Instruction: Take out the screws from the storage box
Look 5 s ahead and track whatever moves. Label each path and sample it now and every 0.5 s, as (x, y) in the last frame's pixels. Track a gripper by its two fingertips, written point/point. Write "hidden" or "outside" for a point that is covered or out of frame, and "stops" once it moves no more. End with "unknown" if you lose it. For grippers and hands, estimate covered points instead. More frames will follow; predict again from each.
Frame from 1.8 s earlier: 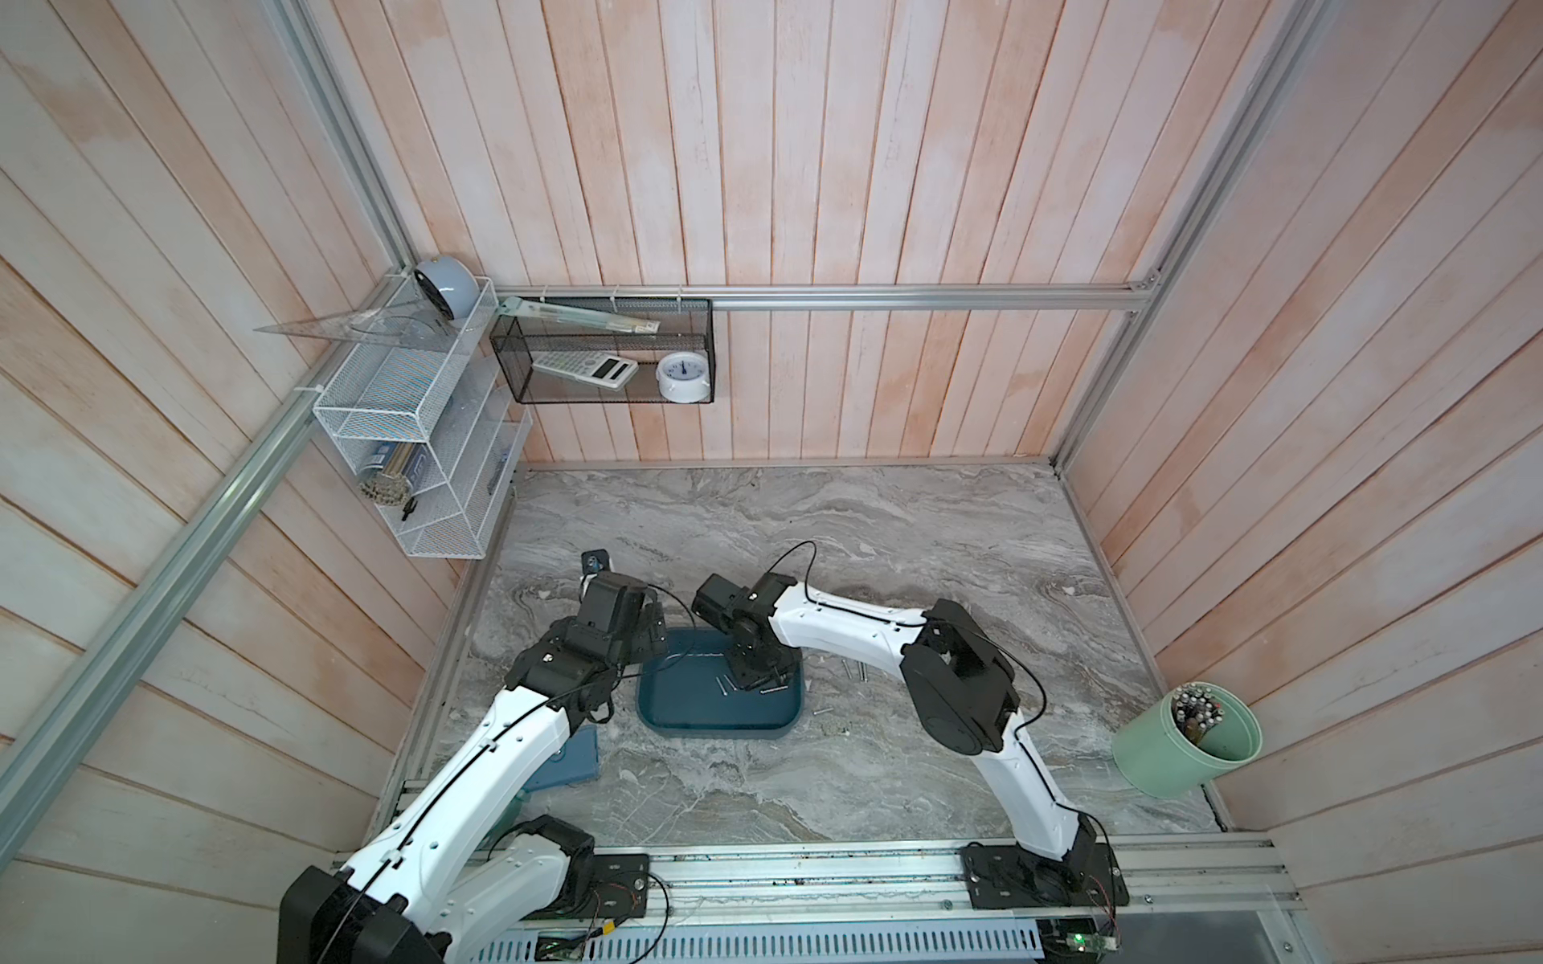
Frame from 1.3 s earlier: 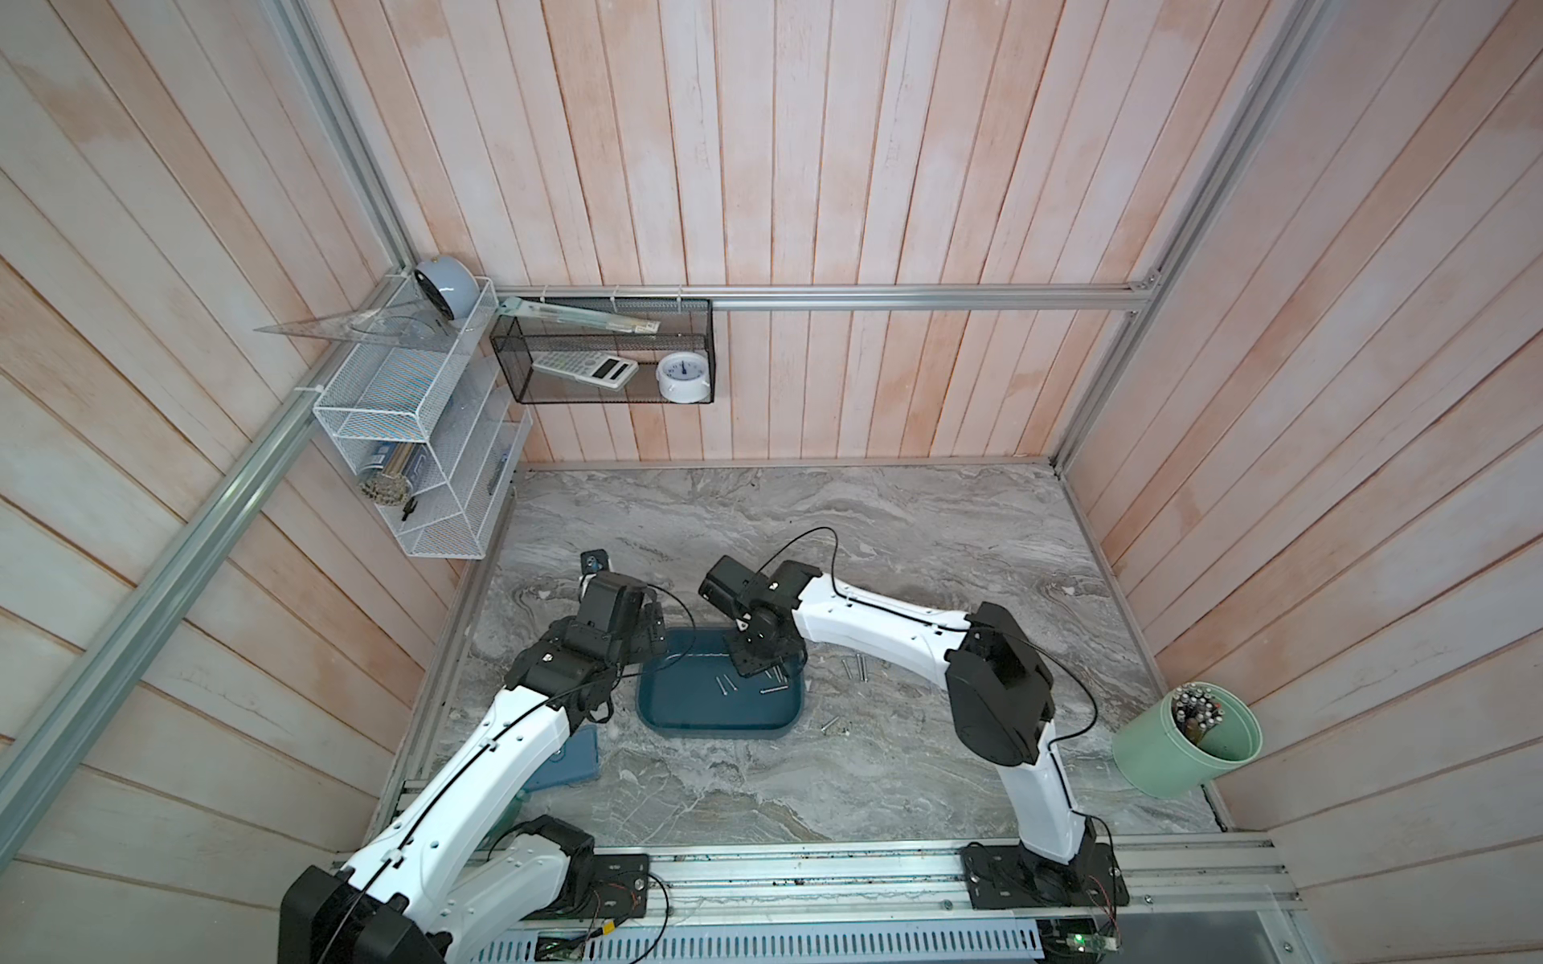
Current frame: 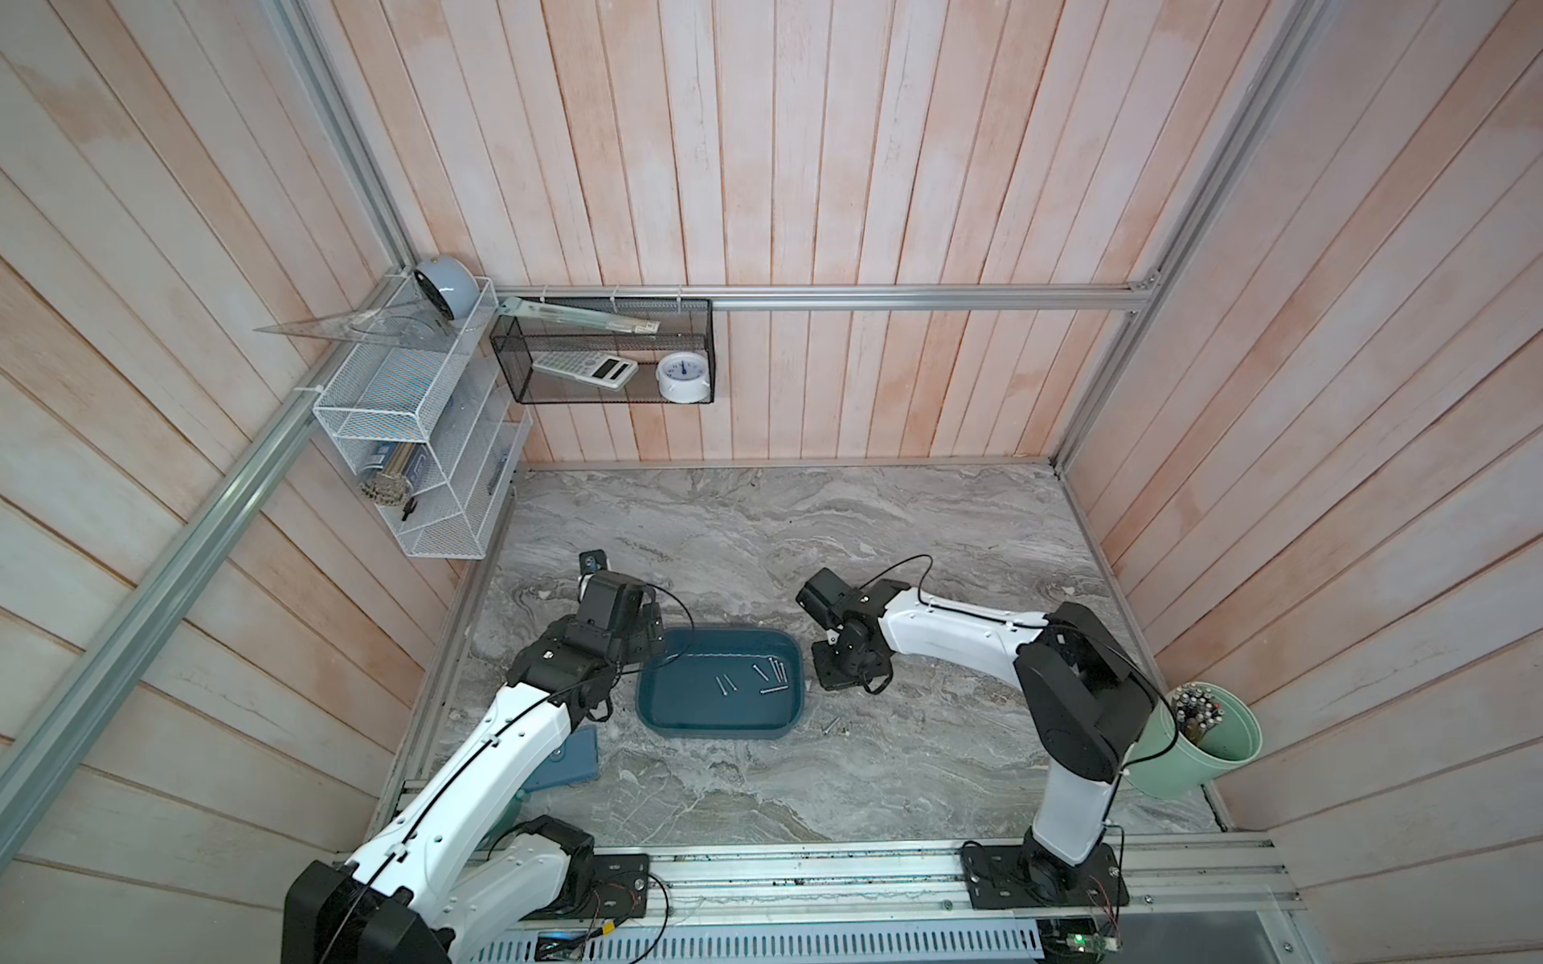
robot's left gripper: (582, 631)/(648, 619) (582, 631)/(648, 619) (582, 631)/(648, 619) (582, 631)/(648, 619) (594, 631)/(658, 620) (612, 634)/(674, 624) (622, 632)/(683, 623) (633, 621)/(693, 615) stops
robot's right gripper: (836, 680)/(841, 679) (838, 682)/(850, 680) (808, 638)/(820, 634) (750, 661)/(760, 656) (755, 675)/(764, 670) (759, 682)/(768, 677) (760, 680)/(765, 677) (757, 667)/(762, 665) (821, 650)/(826, 650) (882, 671)/(887, 671) (879, 688)/(884, 687)

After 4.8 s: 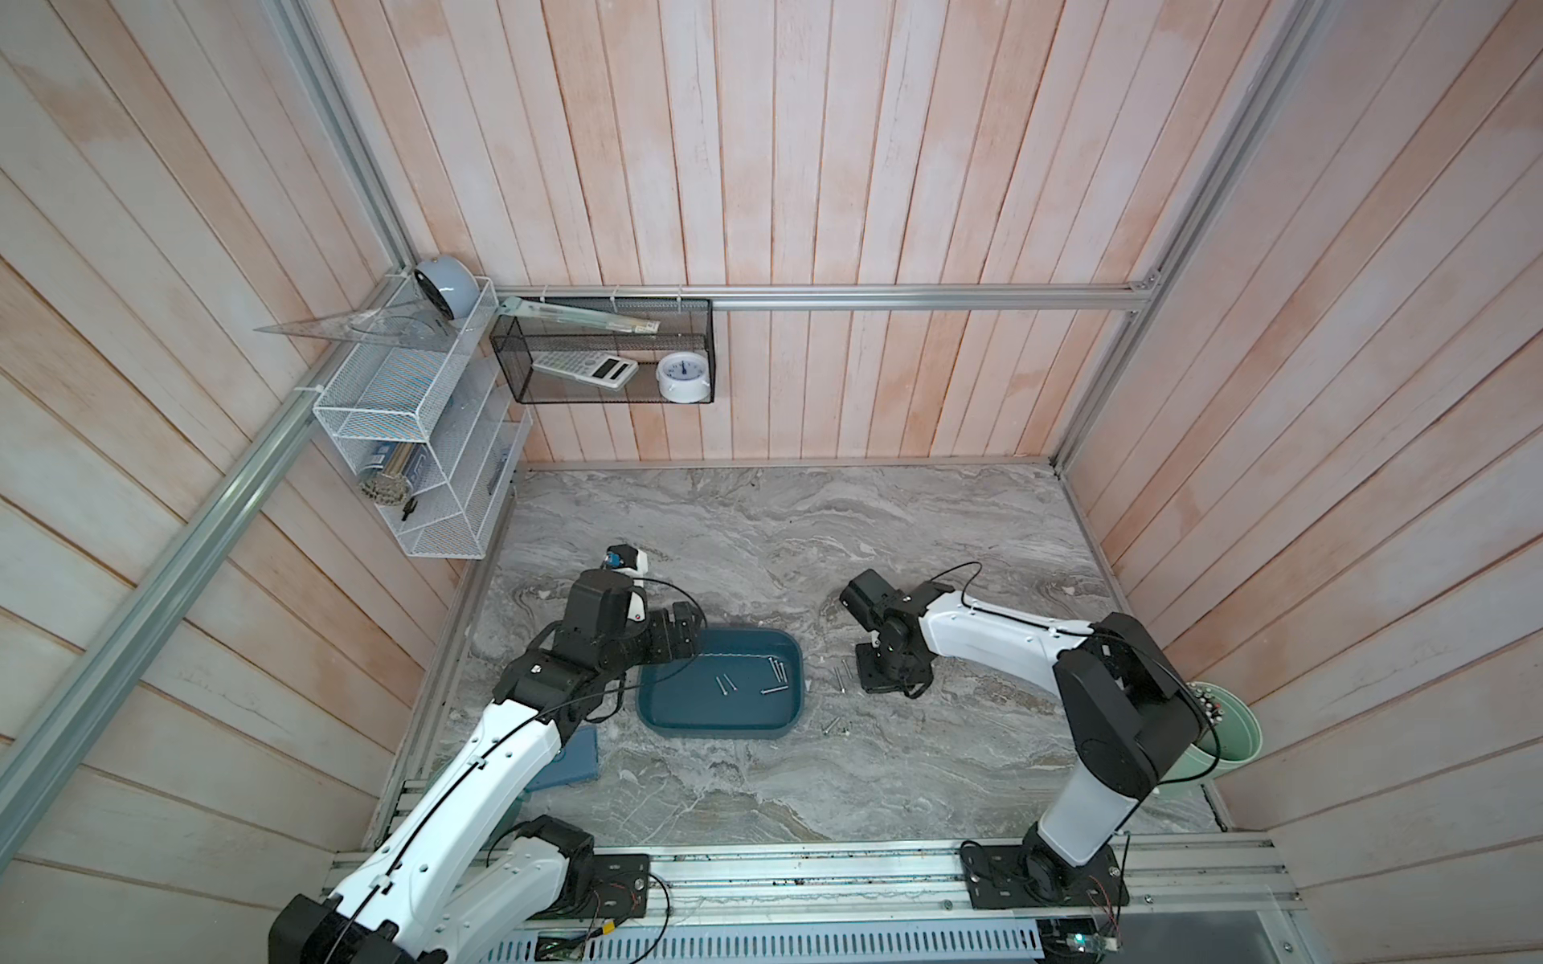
robot's left gripper: (641, 621)/(699, 616) (634, 619)/(694, 613) (602, 624)/(666, 614) stops
robot's right gripper: (881, 685)/(886, 685) (876, 688)/(886, 687) (868, 659)/(876, 659) (771, 647)/(776, 646) (770, 671)/(773, 669) (771, 678)/(775, 676) (768, 673)/(776, 670) (768, 674)/(776, 671) (767, 675)/(771, 673) (747, 653)/(751, 652) (830, 638)/(834, 637)

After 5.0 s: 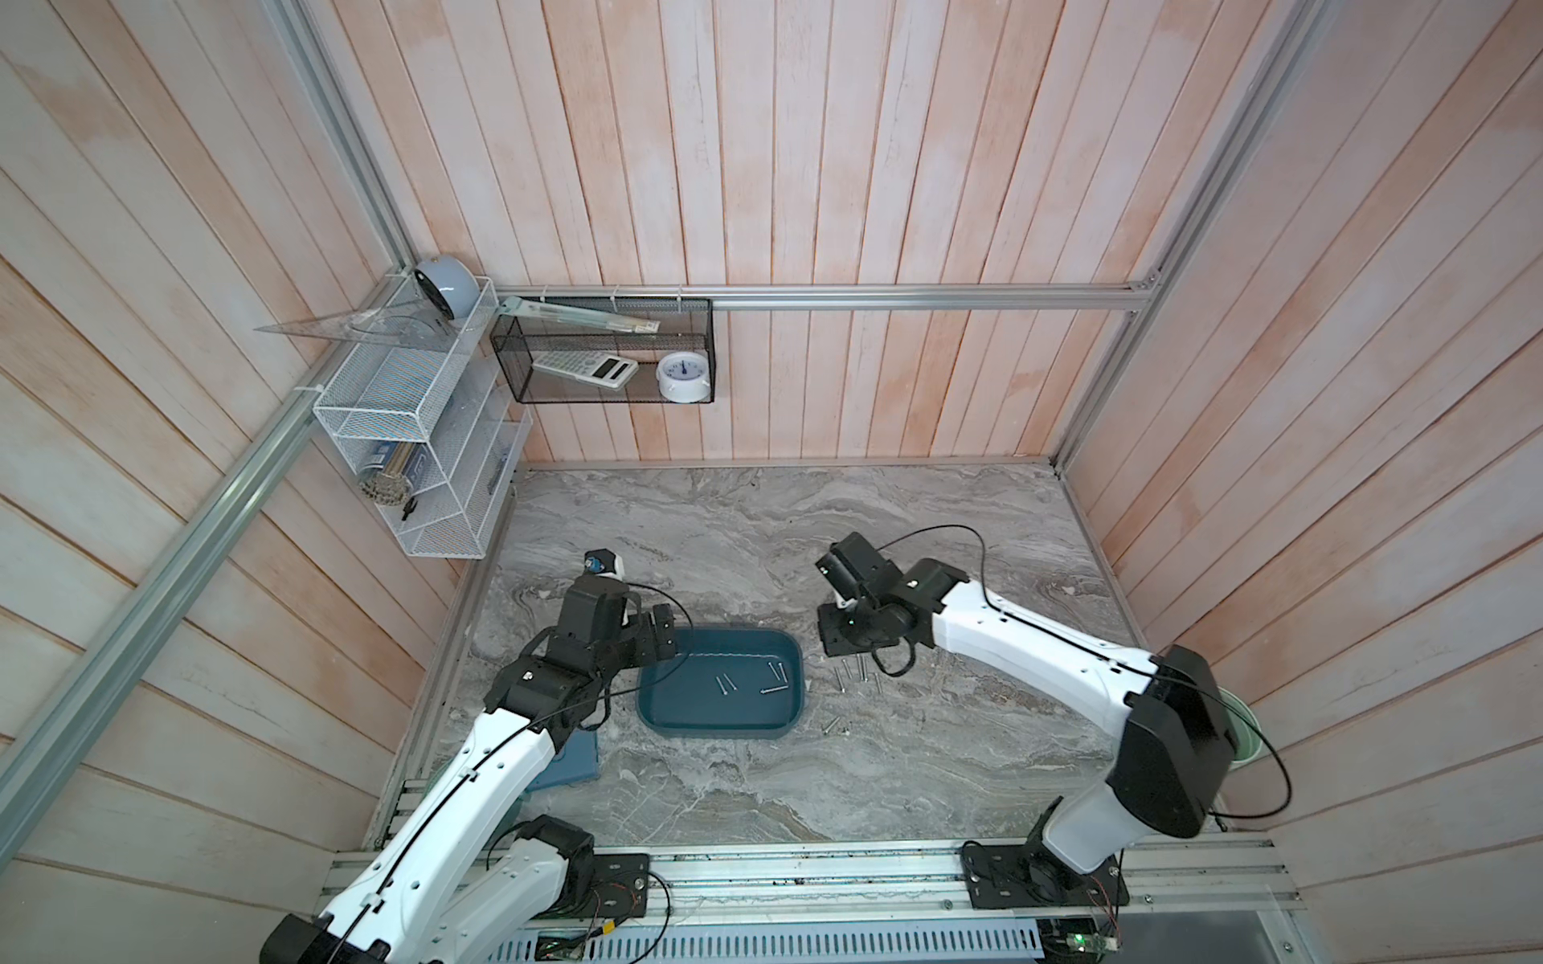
robot's right gripper: (830, 638)/(834, 637) (856, 663)/(862, 663) (844, 684)/(850, 682) (844, 682)/(853, 680) (812, 649)/(821, 646) (760, 673)/(771, 667) stops

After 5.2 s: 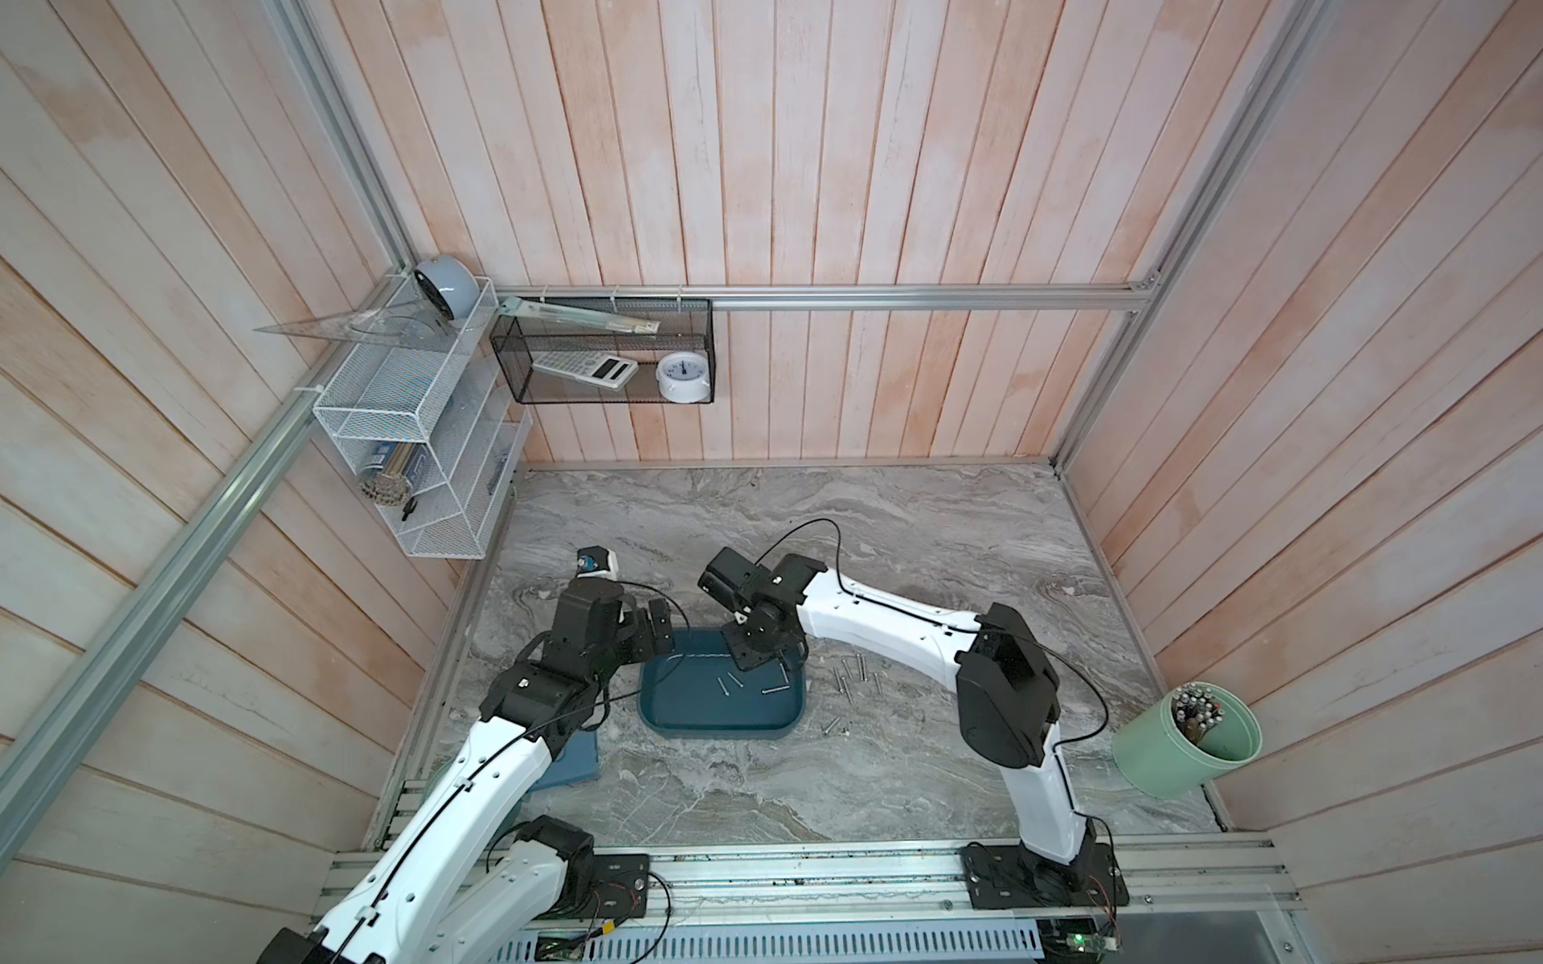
small silver screw: (723, 687) (723, 687) (723, 687) (723, 687) (723, 687) (723, 687) (723, 687) (728, 685) (750, 683) (771, 678) (770, 669)
small silver screw: (735, 680) (735, 680) (735, 680) (735, 680) (735, 680) (735, 680) (735, 680) (734, 680) (753, 681) (777, 679) (778, 670)
robot's left gripper: (603, 618)/(667, 608) (603, 619)/(666, 609) (603, 619)/(666, 609) (603, 619)/(667, 609) (603, 619)/(667, 609) (600, 619)/(664, 609) (601, 621)/(665, 611) (590, 622)/(655, 611) (568, 612)/(636, 597) (579, 613)/(646, 600) (583, 614)/(649, 602)
robot's right gripper: (752, 652)/(756, 650) (830, 639)/(834, 638) (855, 676)/(860, 675) (856, 693)/(863, 691) (843, 670)/(864, 666) (801, 643)/(831, 634) (791, 652)/(817, 644) (788, 667)/(792, 666) (775, 685)/(780, 685) (794, 676)/(799, 675) (788, 665)/(793, 663)

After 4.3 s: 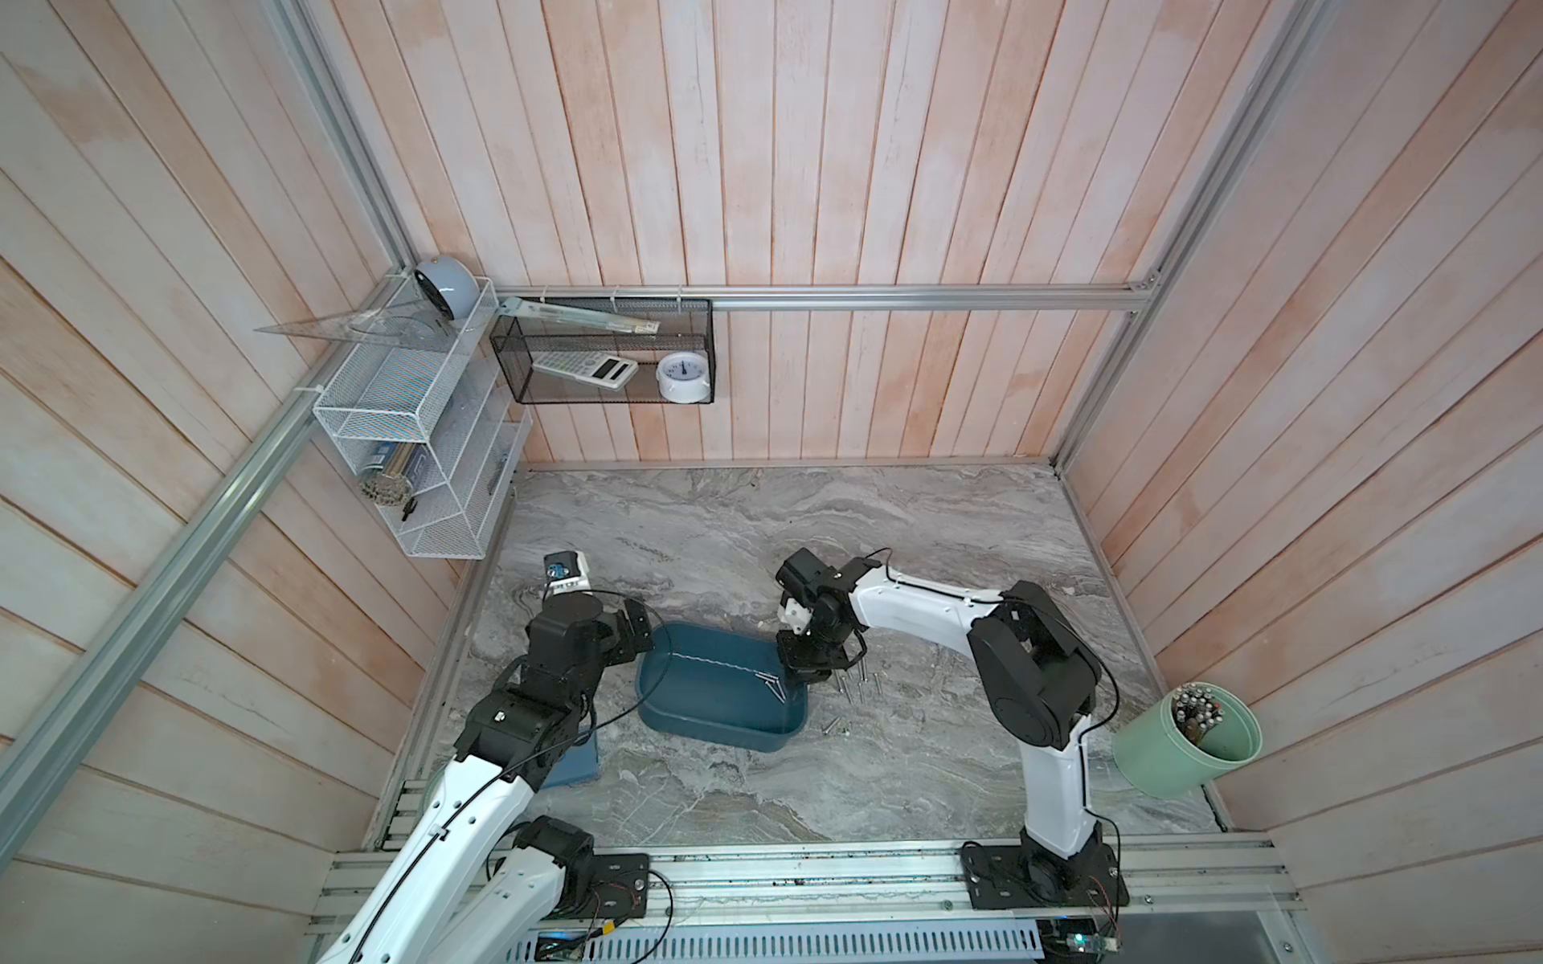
robot's right gripper: (786, 686)/(791, 686) (785, 660)/(790, 659) (784, 663)/(797, 659) (785, 642)/(800, 636) (765, 652)/(777, 646) (763, 676)/(773, 670) (767, 676)/(775, 671) (769, 676)/(772, 673) (757, 635)/(761, 633) (857, 639)/(862, 639) (853, 680)/(857, 679)

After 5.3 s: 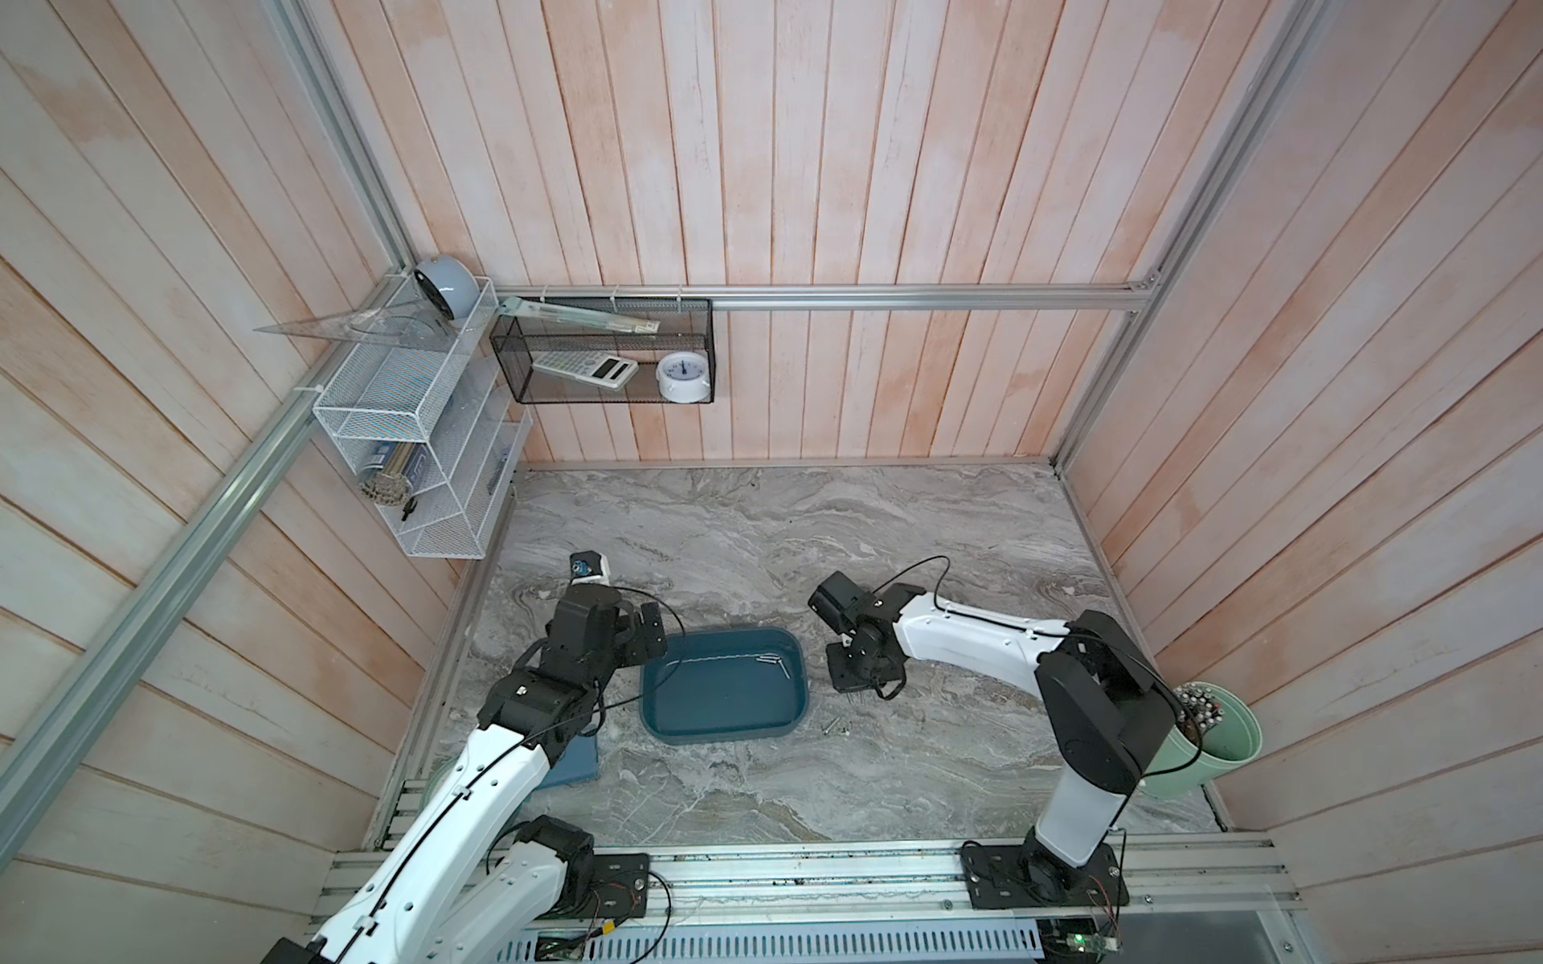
robot's right gripper: (852, 681)/(857, 681) (849, 680)/(859, 678) (786, 632)/(798, 629) (761, 669)/(771, 662) (768, 668)/(780, 660) (768, 667)/(778, 661) (768, 667)/(775, 663) (760, 671)/(771, 664) (756, 669)/(762, 666) (760, 662)/(766, 659) (796, 651)/(802, 649)

